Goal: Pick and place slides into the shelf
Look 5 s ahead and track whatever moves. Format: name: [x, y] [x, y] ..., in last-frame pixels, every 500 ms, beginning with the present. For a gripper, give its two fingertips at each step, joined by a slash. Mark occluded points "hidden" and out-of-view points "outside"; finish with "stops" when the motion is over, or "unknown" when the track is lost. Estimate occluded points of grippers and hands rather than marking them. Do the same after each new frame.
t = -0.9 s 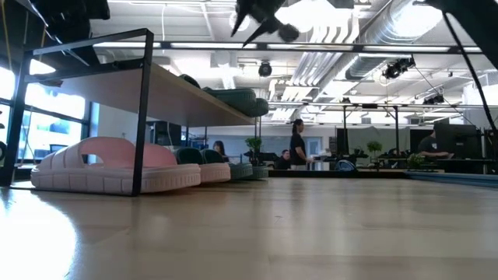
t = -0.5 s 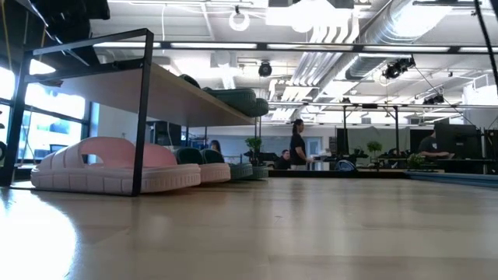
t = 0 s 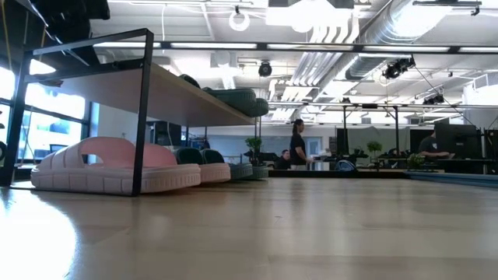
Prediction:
robot's left gripper: [98, 65]/[98, 65] [103, 63]/[103, 63] [135, 38]/[135, 38] [154, 2]/[154, 2] outside outside outside outside outside outside outside
robot's right gripper: outside outside outside outside outside outside outside outside [402, 7]/[402, 7] [396, 18]/[396, 18] [393, 27]/[393, 27]

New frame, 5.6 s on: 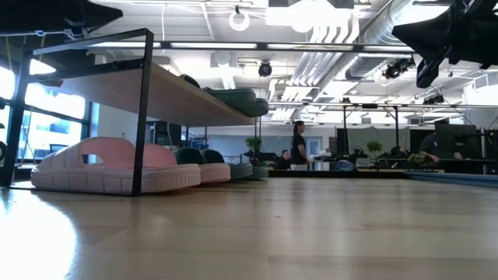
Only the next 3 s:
robot's left gripper: [119, 6]/[119, 6] [127, 28]/[127, 28] [131, 41]/[131, 41] [132, 80]/[132, 80] stops
robot's right gripper: [392, 31]/[392, 31] [390, 37]/[390, 37] [387, 50]/[387, 50] [387, 68]/[387, 68] stops

